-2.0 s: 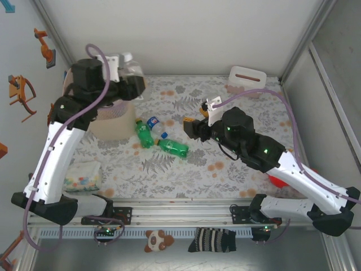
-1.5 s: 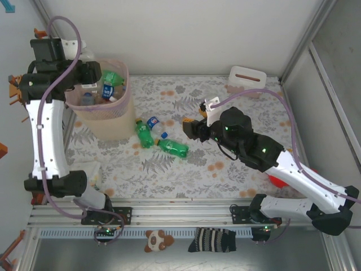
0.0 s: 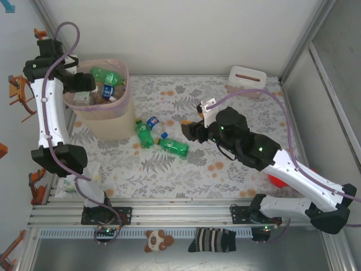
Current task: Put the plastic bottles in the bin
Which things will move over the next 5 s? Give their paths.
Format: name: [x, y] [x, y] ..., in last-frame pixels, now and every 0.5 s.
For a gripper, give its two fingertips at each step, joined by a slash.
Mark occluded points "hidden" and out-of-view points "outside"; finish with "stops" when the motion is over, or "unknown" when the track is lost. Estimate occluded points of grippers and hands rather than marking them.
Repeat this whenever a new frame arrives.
green bottle with orange cap: [173, 147] [173, 147] [173, 147] [172, 147] [171, 149] [171, 148] [174, 139] [181, 124] [187, 108] [194, 102] [197, 99]
robot's left gripper: [73, 87]/[91, 86] [83, 85]/[100, 82] [94, 95]/[109, 90] [98, 100]/[112, 93] [100, 100]/[113, 93] [103, 100]/[115, 93] [122, 97]/[133, 92] [148, 94]/[162, 92] [175, 94]/[189, 98] [188, 100]/[199, 106] [195, 103]/[204, 109]
robot's right gripper: [183, 122]/[198, 113] [173, 135]/[185, 125] [173, 150]/[183, 140] [174, 155]/[183, 144] [175, 158]/[182, 148] [177, 161]/[183, 153] [175, 151]/[183, 143] [181, 133]/[190, 125] [184, 124]/[195, 117] [191, 119]/[202, 111] [192, 116]/[204, 109]

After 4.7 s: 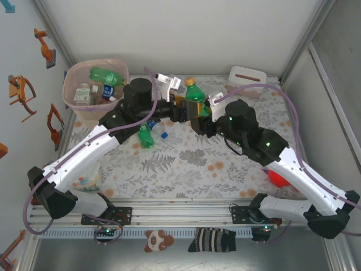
green bottle with orange cap: [196, 99] [197, 99] [191, 95] [156, 83] [105, 71] [88, 78] [93, 86] [104, 89] stops
robot's left gripper: [191, 101]/[201, 107] [196, 103]/[205, 109] [193, 101]/[202, 105] [152, 83]/[163, 83] [100, 76]/[110, 69] [86, 83]/[90, 70] [91, 93]/[92, 75] [86, 88]/[86, 68] [100, 84]/[105, 69] [123, 97]/[137, 89] [132, 122]/[148, 118]
robot's right gripper: [192, 117]/[204, 110] [192, 116]/[204, 109] [194, 116]/[209, 107] [200, 116]/[216, 107] [199, 117]/[215, 107] [199, 117]/[215, 107] [199, 116]/[216, 107] [200, 116]/[216, 108] [201, 116]/[217, 108] [198, 118]/[214, 109] [197, 118]/[213, 109]

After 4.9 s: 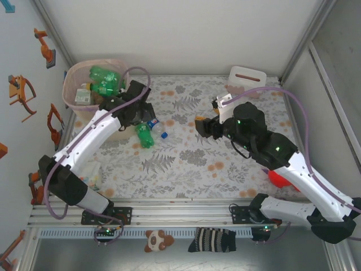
green bottle with yellow cap: [144, 133] [144, 133] [144, 134] [145, 130] [145, 125] [141, 114] [123, 84] [95, 72] [81, 81] [79, 86] [80, 87]
robot's left gripper: [132, 117]/[148, 113] [137, 133]/[153, 129] [139, 139]/[154, 135] [141, 140]/[153, 137] [143, 137]/[155, 134] [142, 121]/[154, 118] [124, 93]/[136, 92] [87, 81]/[100, 80] [72, 89]/[85, 88] [69, 89]/[86, 88] [69, 83]/[82, 82]

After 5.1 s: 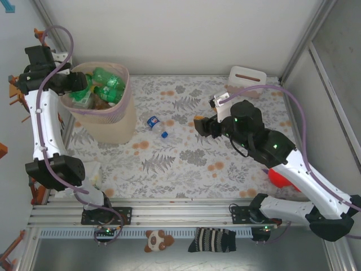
clear bottle with blue label and cap: [157, 126] [157, 126] [157, 126] [157, 126] [157, 126] [157, 126] [157, 126] [157, 126] [157, 126] [157, 120] [155, 100]
robot's left gripper: [72, 83]/[84, 82] [76, 86]/[86, 85] [69, 86]/[83, 85] [71, 82]/[83, 82] [112, 86]/[124, 87] [148, 97]/[159, 98] [152, 120]/[165, 118] [149, 129]/[164, 125] [152, 129]/[163, 126] [154, 125]/[165, 122] [155, 100]/[166, 95]
robot's right gripper: [196, 117]/[212, 108] [196, 118]/[212, 109] [198, 118]/[214, 109] [198, 118]/[214, 109] [198, 118]/[214, 109] [203, 118]/[219, 108] [206, 118]/[222, 109] stops

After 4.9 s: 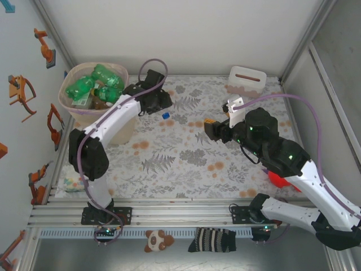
clear bottle with white cap: [83, 99] hidden hidden hidden hidden hidden [83, 99] [83, 98] [83, 96] [84, 91] [86, 88]
green bottle with orange cap: [105, 94] [105, 94] [105, 94] [105, 94] [105, 94] [105, 94] [105, 94] [105, 94] [106, 91] [108, 85] [110, 82]
green bottle with yellow cap: [80, 87] [80, 87] hidden hidden hidden hidden [80, 87] [80, 87] [81, 84] [82, 80] [83, 77]
clear bottle with blue label and cap: [159, 104] [137, 80] [110, 81] [98, 93] [95, 97] [91, 100] [89, 102] [90, 103] [92, 100] [95, 94] [97, 90]
pink plastic bin: [100, 102] [100, 102] [100, 102] [100, 102] [100, 102] [100, 102] [100, 102] [100, 102] [100, 100] [101, 96] [103, 93]
robot's left gripper: [157, 106]/[167, 103] [138, 79]/[150, 74] [93, 87]/[102, 79] [92, 100]/[100, 87] [87, 98]/[96, 82] [87, 93]/[101, 82] [87, 126]/[105, 121] [88, 144]/[108, 141] [92, 142]/[112, 141] [100, 130]/[119, 130] [105, 128]/[122, 129]
robot's right gripper: [206, 120]/[223, 111] [206, 120]/[222, 111] [205, 119]/[221, 111] [205, 120]/[221, 111] [205, 120]/[221, 111] [207, 120]/[224, 111] [217, 119]/[238, 111] [241, 126]/[265, 125] [249, 136]/[270, 139] [246, 131]/[266, 133] [242, 129]/[261, 130]

